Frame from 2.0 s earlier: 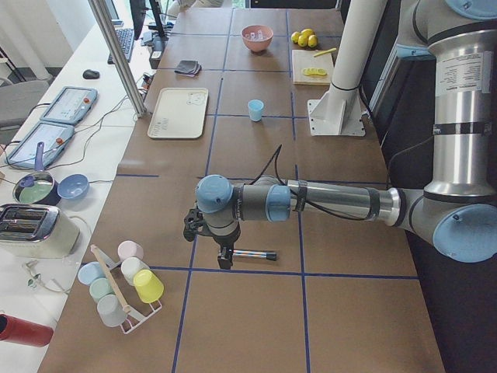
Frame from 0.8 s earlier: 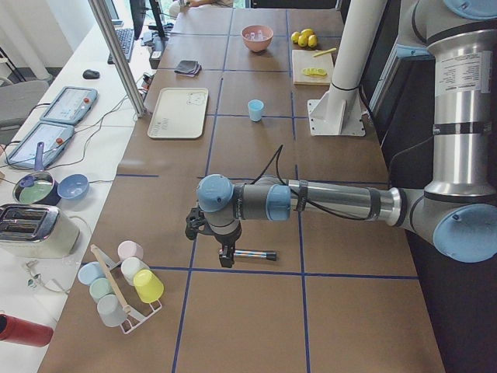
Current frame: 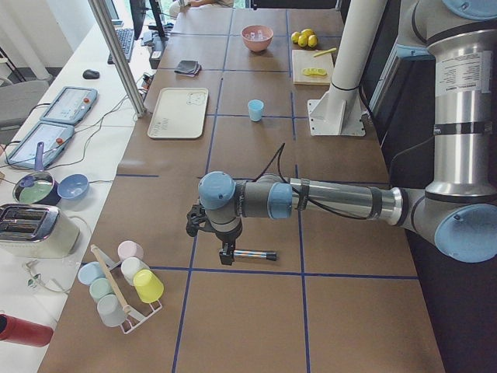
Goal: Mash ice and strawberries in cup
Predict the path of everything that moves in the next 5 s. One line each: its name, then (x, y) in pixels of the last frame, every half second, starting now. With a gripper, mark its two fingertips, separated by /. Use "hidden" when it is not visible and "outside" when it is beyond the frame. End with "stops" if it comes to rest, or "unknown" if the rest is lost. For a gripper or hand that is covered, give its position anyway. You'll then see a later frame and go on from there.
clear ice cube: (253, 36) (253, 36) (253, 36) (253, 36) (253, 36) (253, 36) (252, 35) (248, 33) (245, 31) (249, 49) (254, 69)
robot's right gripper: (257, 13)/(256, 8) (255, 21)/(255, 16) (255, 31)/(255, 26) (256, 39)/(257, 33) (255, 39)/(256, 33) (255, 39)/(256, 33) (256, 39)/(256, 35) (255, 39)/(255, 37) (247, 34)/(247, 32) (245, 40)/(245, 39) (254, 66)/(253, 65)

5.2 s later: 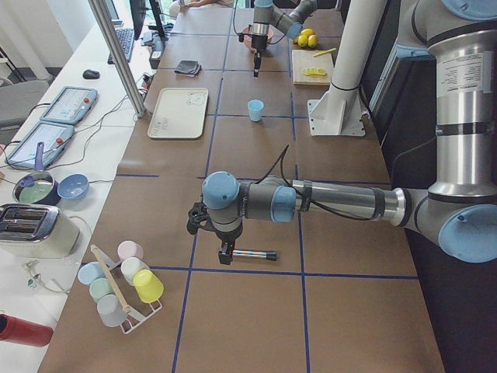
clear ice cube: (256, 76) (259, 98) hidden hidden hidden hidden hidden hidden hidden hidden hidden
robot's right gripper: (257, 78)/(257, 77) (261, 101)/(261, 100) (260, 104)/(260, 102) (256, 98)/(257, 93) (250, 60)/(252, 56) (258, 39)/(261, 33) (263, 38)/(267, 31) (263, 39)/(268, 33) (261, 41)/(266, 35) (261, 42)/(264, 36) (261, 41)/(263, 38)

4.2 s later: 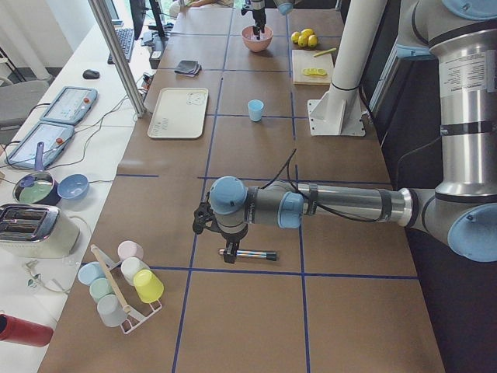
clear ice cube: (259, 37) (257, 35) (254, 34) (252, 38) (253, 64) (253, 83) (254, 96) hidden hidden hidden hidden
robot's right gripper: (261, 42)/(265, 35) (261, 42)/(264, 38) (260, 39)/(261, 37) (252, 36)/(254, 35) (253, 61)/(255, 60) (257, 94)/(259, 92) (257, 103)/(259, 101) (252, 99)/(259, 94) (243, 59)/(251, 56) (252, 36)/(256, 31) (256, 29)/(258, 24)

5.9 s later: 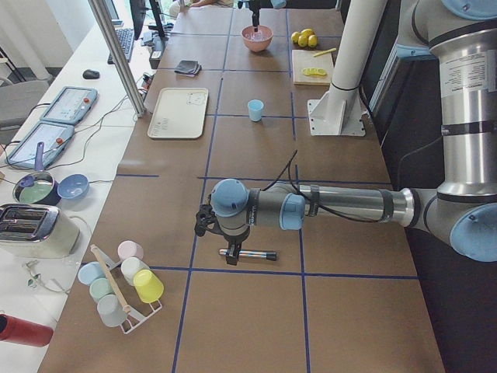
clear ice cube: (258, 35) (258, 35) (258, 35) (258, 35) (258, 35) (253, 35) (244, 35) (237, 44) (248, 76) (256, 98) hidden
robot's right gripper: (259, 34)/(260, 28) (260, 36)/(262, 30) (260, 37)/(262, 31) (261, 37)/(262, 33) (261, 37)/(262, 34) (261, 36)/(262, 34) (249, 31)/(250, 30) (239, 46)/(241, 45) (252, 83)/(254, 82) (258, 102)/(261, 101) (257, 104)/(261, 101)

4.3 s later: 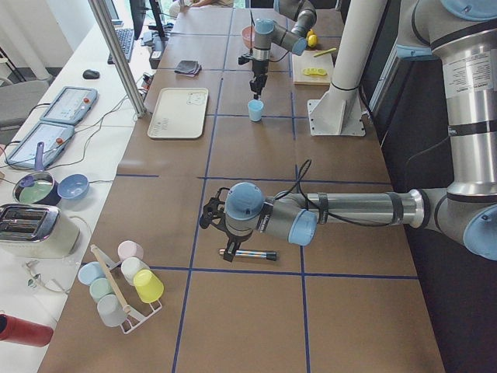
robot's left gripper: (231, 253)/(242, 228) (233, 254)/(244, 229) (235, 240)/(243, 216) (239, 218)/(244, 198) (246, 208)/(248, 189) (254, 211)/(255, 193) (255, 212)/(258, 194) (255, 211)/(256, 195) (252, 210)/(254, 199) (253, 200)/(253, 194) (249, 146)/(249, 140)
robot's right gripper: (258, 100)/(260, 99) (259, 104)/(261, 102) (252, 99)/(260, 94) (242, 66)/(250, 62) (243, 55)/(249, 50) (242, 54)/(248, 49) (242, 54)/(248, 49) (242, 54)/(248, 49) (242, 53)/(248, 49) (242, 52)/(247, 47) (241, 37)/(246, 33)

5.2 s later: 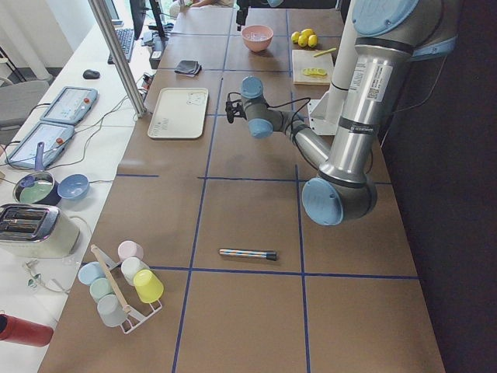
robot's left gripper: (253, 128)/(252, 122) (258, 104)/(257, 99) (256, 104)/(255, 99) (253, 105)/(252, 99) (253, 109)/(250, 96) (247, 139)/(247, 126) (232, 191)/(237, 176) (227, 238)/(232, 219) (225, 251)/(228, 230) (223, 258)/(223, 237) (228, 258)/(228, 239)
robot's right gripper: (241, 33)/(245, 28) (243, 27)/(246, 22) (243, 27)/(246, 22) (244, 27)/(246, 22) (244, 27)/(247, 22) (244, 26)/(247, 21) (244, 21)/(247, 16) stops

